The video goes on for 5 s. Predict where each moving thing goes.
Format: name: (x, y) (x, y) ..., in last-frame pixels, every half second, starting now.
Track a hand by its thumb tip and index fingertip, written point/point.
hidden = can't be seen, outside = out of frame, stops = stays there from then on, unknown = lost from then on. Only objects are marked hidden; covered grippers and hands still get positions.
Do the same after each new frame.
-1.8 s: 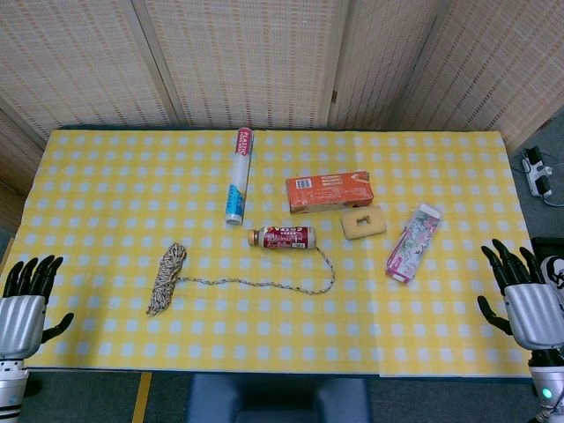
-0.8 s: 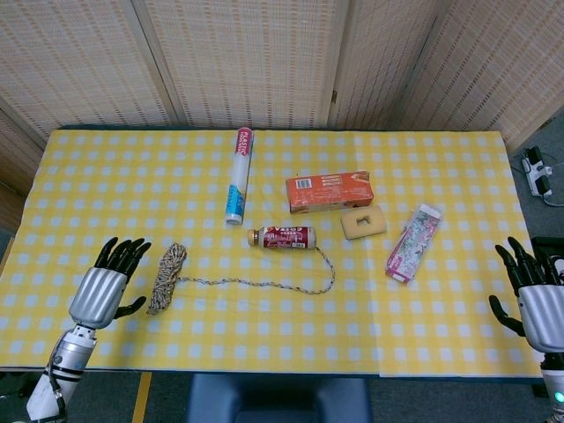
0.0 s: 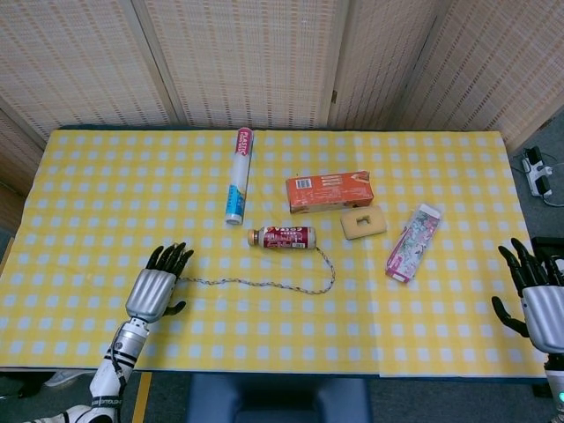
coiled speckled rope: (179, 278) (179, 278) (174, 271) (174, 271) (177, 273) (182, 273) (194, 277) (193, 278) (190, 278) stops
left robot hand: (184, 302)/(192, 251) (173, 299)/(175, 249) (152, 293)/(147, 249) (156, 293)/(153, 262) (158, 289)/(154, 267) (166, 286)/(162, 268) (179, 292)/(175, 273) (177, 293)/(174, 274) (175, 293)/(171, 274) stops
right robot hand: (494, 297)/(500, 247) (495, 298)/(501, 248) (495, 298)/(502, 248) (496, 299)/(503, 249) (496, 299)/(503, 249) (491, 297)/(496, 247) (435, 296)/(425, 262) (366, 290)/(353, 272) (339, 285)/(327, 274) (330, 284)/(320, 274) (324, 284)/(316, 274)

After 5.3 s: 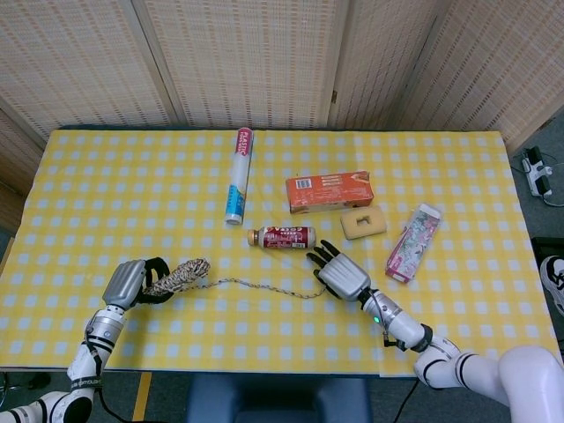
coiled speckled rope: (187, 278) (188, 276) (216, 277) (254, 290) (268, 286) (244, 251) (218, 225) (215, 228) (226, 249) (245, 272) (262, 284)
left robot hand: (172, 293)/(168, 273) (174, 290)/(170, 271) (206, 290)/(204, 270) (244, 303)/(243, 281) (256, 303)/(255, 278) (238, 269)/(233, 244) (217, 242)/(208, 219) (211, 245)/(201, 225) (222, 263)/(215, 244) (241, 288)/(238, 266) (253, 303)/(251, 277)
right robot hand: (323, 283)/(316, 275) (321, 281)/(314, 274) (289, 287)/(280, 280) (276, 265)/(268, 257) (302, 252)/(295, 241) (315, 277)/(308, 268) (314, 296)/(309, 291) (304, 294)/(298, 286) (272, 278)/(266, 269) (260, 262)/(253, 253) (275, 247)/(268, 236)

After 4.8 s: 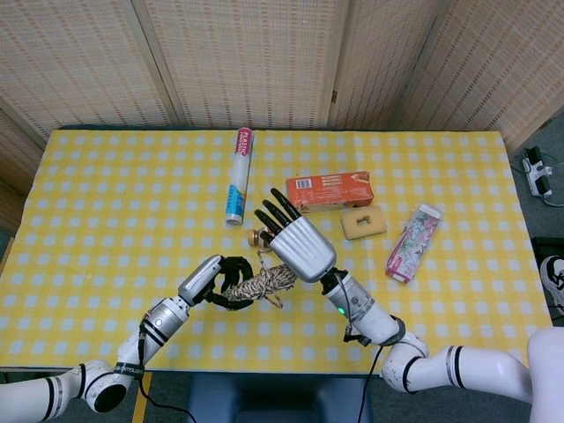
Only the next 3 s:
coiled speckled rope: (262, 284) (263, 284) (254, 265) (238, 249) (223, 243) (211, 240) (207, 241)
left robot hand: (252, 301)/(250, 277) (254, 304)/(252, 277) (244, 289)/(241, 259) (229, 271)/(225, 242) (215, 262)/(210, 236) (204, 259)/(198, 235) (199, 260)/(193, 236)
right robot hand: (269, 246)/(262, 235) (285, 249)/(278, 238) (291, 261)/(284, 252) (294, 270)/(287, 262) (322, 271)/(306, 246) (377, 279)/(359, 238) (427, 291)/(419, 246)

